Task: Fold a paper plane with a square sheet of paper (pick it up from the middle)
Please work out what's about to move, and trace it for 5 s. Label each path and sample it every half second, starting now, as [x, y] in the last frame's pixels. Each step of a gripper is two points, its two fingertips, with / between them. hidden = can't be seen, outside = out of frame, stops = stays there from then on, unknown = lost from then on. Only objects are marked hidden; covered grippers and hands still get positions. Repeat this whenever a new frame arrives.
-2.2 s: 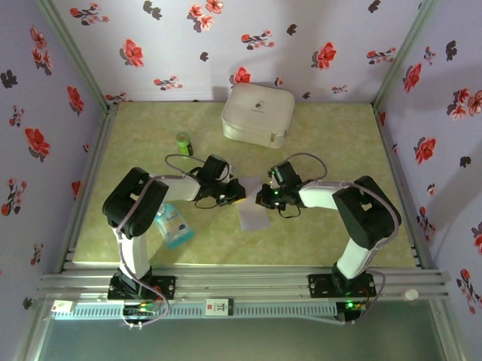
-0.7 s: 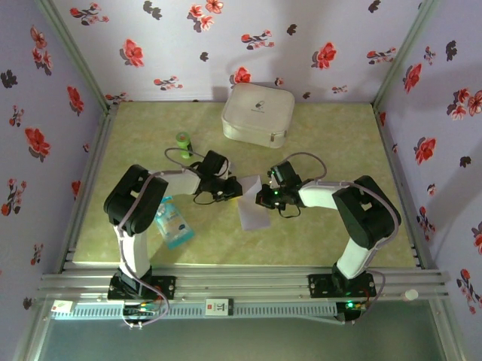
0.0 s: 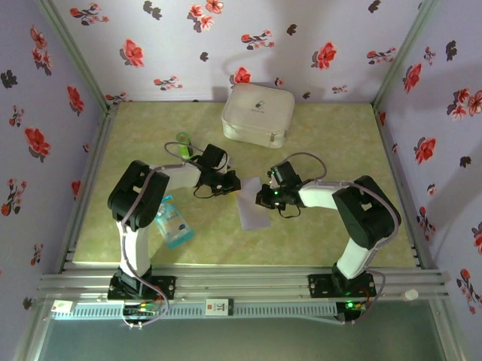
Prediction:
robot's left gripper: [238, 189]/[240, 189] [240, 184]/[241, 183] [238, 185]/[240, 185] [235, 180]/[236, 180] [231, 174]/[232, 173] [242, 179]/[243, 179] [246, 216]/[248, 215] [242, 229]/[244, 228] [233, 207]/[234, 207] [240, 185]/[242, 184] [242, 186]/[244, 185]
robot's right gripper: [258, 203]/[258, 203] [258, 203]/[258, 203] [258, 203]/[258, 203] [258, 203]/[258, 203] [258, 203]/[258, 203] [258, 203]/[258, 203] [258, 203]/[258, 203] [258, 203]/[258, 203] [258, 204]/[258, 204] [276, 211]/[280, 213] [272, 210]/[276, 213]

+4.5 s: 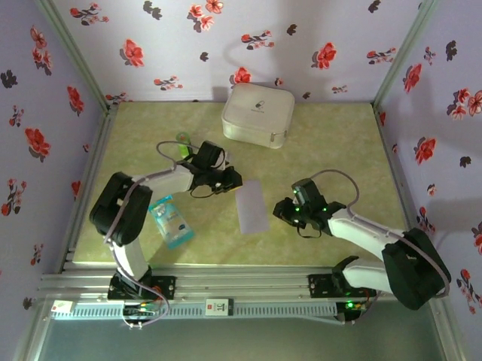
robot's left gripper: [240, 185]/[242, 184] [242, 187]/[244, 186] [240, 191]/[242, 190] [241, 191]/[242, 190] [241, 191]/[243, 190] [245, 187]/[249, 185] [236, 174]/[245, 172] [236, 198]/[245, 201] [249, 211]/[258, 223] [255, 218]/[262, 231] [258, 215]/[264, 226]
robot's right gripper: [276, 212]/[280, 214] [271, 211]/[276, 214] [267, 214]/[274, 219] [259, 212]/[265, 217] [257, 206]/[262, 211] [259, 206]/[261, 208] [262, 204]/[263, 205] stops

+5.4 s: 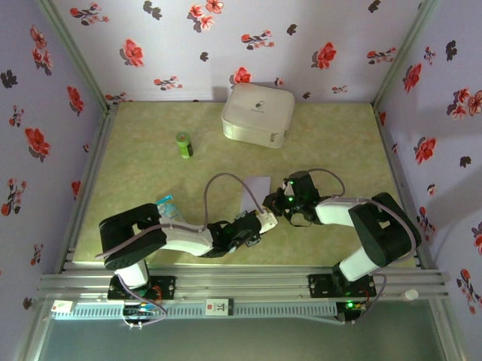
robot's left gripper: [260, 215]/[264, 222] [263, 218]/[263, 218] [262, 210]/[262, 210] [264, 211]/[264, 211] [263, 211]/[263, 212] [256, 209]/[256, 210] [254, 209]/[254, 209] [252, 211]/[252, 211] [251, 210]/[252, 210] [249, 208]/[250, 208] [248, 207]/[250, 208]
robot's right gripper: [263, 204]/[263, 205] [262, 203]/[264, 205] [281, 199]/[286, 204] [275, 217]/[275, 217] [268, 220]/[268, 220] [271, 220]/[271, 220] [271, 219]/[271, 219] [269, 218]/[269, 218] [265, 219]/[265, 219] stops

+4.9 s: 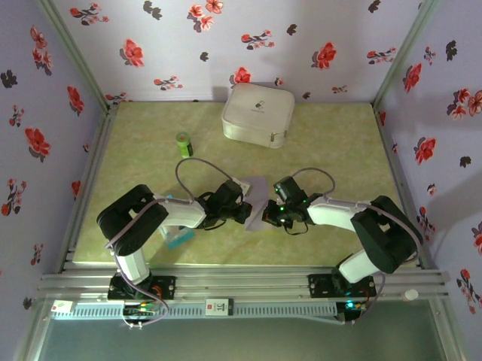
robot's right gripper: [265, 219]/[265, 219] [265, 219]/[265, 219] [265, 219]/[265, 219] [265, 219]/[265, 219] [265, 219]/[265, 219] [265, 218]/[265, 218] [257, 204]/[257, 204] [254, 205]/[255, 205] [258, 209]/[258, 209] [263, 199]/[263, 199] [264, 200]/[264, 200]

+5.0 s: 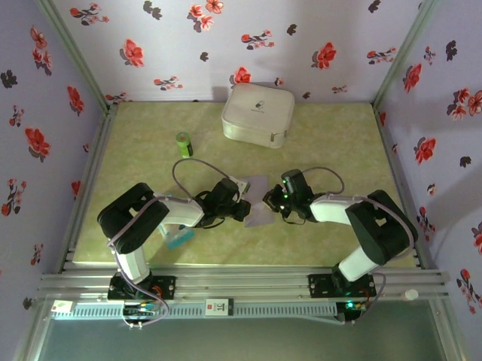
robot's left gripper: [248, 206]/[249, 206] [249, 206]/[249, 206] [249, 207]/[250, 207] [249, 207]/[250, 207] [249, 206]/[250, 207] [246, 203]/[253, 205] [253, 202]/[254, 202] [261, 213]/[261, 213] [261, 216]/[261, 216] [258, 219]/[259, 219] [253, 222]/[254, 222]

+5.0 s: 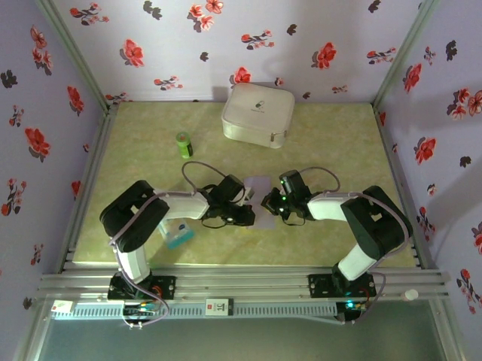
robot's left gripper: [253, 222]/[254, 222] [246, 228]/[246, 228] [255, 211]/[255, 211] [255, 218]/[255, 218] [254, 219]/[254, 219] [254, 218]/[254, 218] [254, 218]/[254, 218] [253, 219]/[253, 219] [260, 208]/[261, 208] [260, 218]/[262, 218] [255, 223]/[257, 223]
robot's right gripper: [264, 205]/[264, 205] [264, 205]/[264, 205] [264, 205]/[264, 205] [264, 205]/[264, 205] [262, 202]/[263, 202] [264, 206]/[264, 206] [275, 193]/[275, 193] [267, 206]/[267, 206] stops

